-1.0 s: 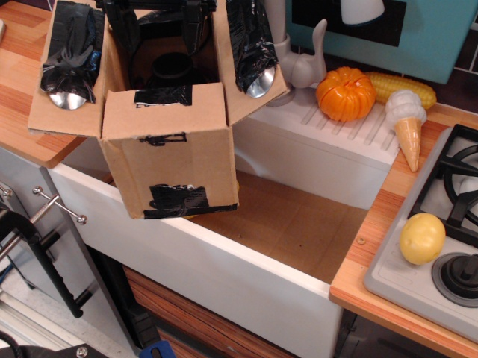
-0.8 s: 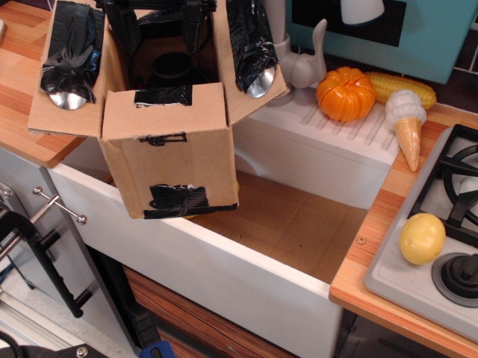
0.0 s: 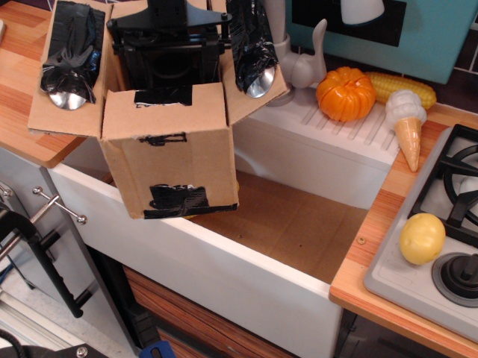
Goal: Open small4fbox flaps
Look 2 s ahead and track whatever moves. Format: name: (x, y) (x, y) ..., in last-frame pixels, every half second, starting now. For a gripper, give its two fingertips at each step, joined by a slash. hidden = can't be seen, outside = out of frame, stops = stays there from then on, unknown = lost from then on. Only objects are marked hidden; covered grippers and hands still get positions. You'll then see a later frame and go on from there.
black robot gripper: (143, 98)/(203, 93) (142, 104)/(205, 97) (140, 101)/(207, 94) (138, 129)/(207, 119) (135, 157)/(207, 145)

